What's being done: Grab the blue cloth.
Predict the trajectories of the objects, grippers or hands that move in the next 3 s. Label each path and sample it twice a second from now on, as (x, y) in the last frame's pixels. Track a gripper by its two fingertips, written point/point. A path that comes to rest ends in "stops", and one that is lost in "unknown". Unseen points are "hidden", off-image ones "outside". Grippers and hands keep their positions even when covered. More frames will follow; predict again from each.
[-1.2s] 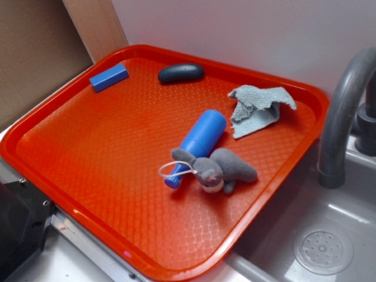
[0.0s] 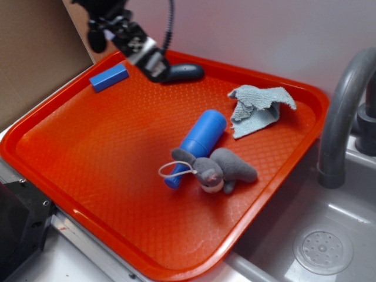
light blue cloth: (260, 109) (260, 109) (260, 109) (262, 105) (276, 95) (210, 61) (144, 27)
robot's right gripper: (145, 53)/(165, 72) (157, 54)/(178, 72) (181, 65)/(202, 87) (251, 98)/(269, 129) (275, 97)/(294, 124) (260, 103)/(272, 115) (187, 60)/(197, 62)

